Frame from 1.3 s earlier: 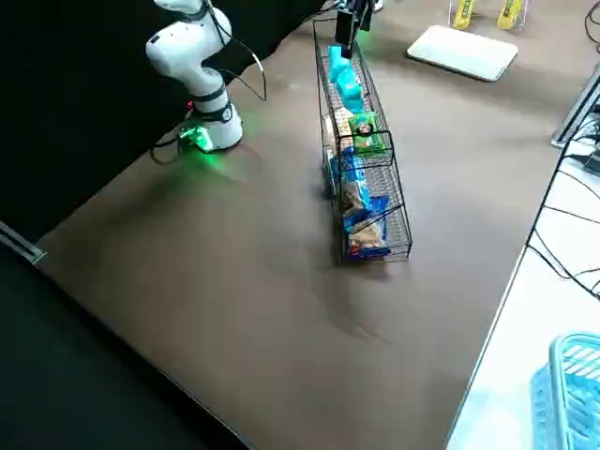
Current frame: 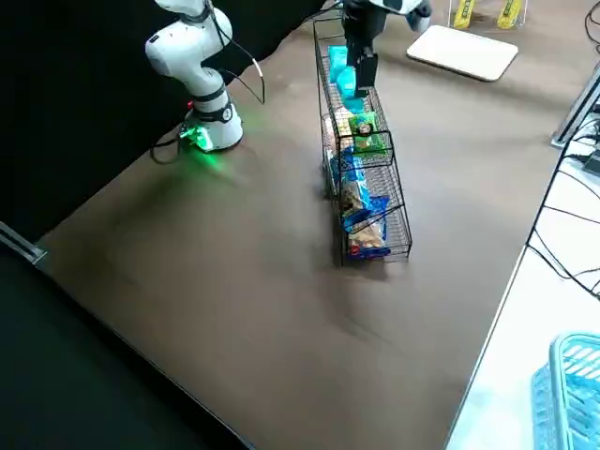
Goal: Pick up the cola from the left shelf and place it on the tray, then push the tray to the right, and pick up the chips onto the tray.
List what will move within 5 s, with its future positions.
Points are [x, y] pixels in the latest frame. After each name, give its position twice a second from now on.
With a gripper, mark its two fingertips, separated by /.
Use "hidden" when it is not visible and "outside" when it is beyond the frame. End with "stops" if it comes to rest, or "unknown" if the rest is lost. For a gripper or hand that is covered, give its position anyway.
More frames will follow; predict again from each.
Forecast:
teal chips bag: [350, 90] [350, 90] [350, 90] [352, 86] [366, 68] [380, 49] [400, 43] [424, 49] [436, 61] [444, 57] [445, 59]
left gripper: [362, 98]/[355, 77] [358, 99]/[353, 82] [354, 100]/[351, 88] [353, 97]/[352, 88] [364, 75]/[364, 67] [375, 53]/[377, 46] [393, 43]/[393, 38] [415, 48]/[412, 43] [426, 59]/[423, 55] [433, 54]/[431, 50] [435, 57]/[432, 52]

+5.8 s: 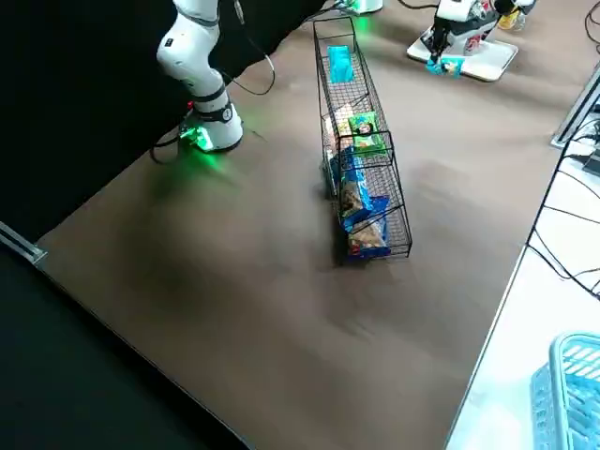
teal chips bag: [445, 66] [452, 71] [454, 75] [454, 79] [445, 85] [433, 93] [421, 101] [420, 111] [421, 119] stops
white tray: [462, 53] [462, 53] [453, 60] [442, 69] [430, 79] [417, 90] [404, 101] stops
red cola bottle: [476, 30] [476, 30] hidden hidden hidden hidden hidden hidden [414, 78] stops
left gripper: [435, 63]/[432, 58] [441, 68]/[438, 63] [444, 71]/[441, 67] [445, 75]/[442, 70] [438, 81]/[435, 76] [427, 88]/[424, 83] [416, 95]/[413, 90] [421, 102]/[409, 95] [426, 107]/[408, 98] [424, 104]/[414, 94] [419, 97]/[416, 86]
right gripper: [484, 39]/[480, 37] [481, 43]/[478, 40] [472, 50]/[468, 47] [461, 57]/[457, 54] [450, 66]/[446, 63] [439, 76]/[435, 74] [427, 87]/[423, 84] [429, 76]/[425, 73] [431, 66]/[427, 63] outside outside

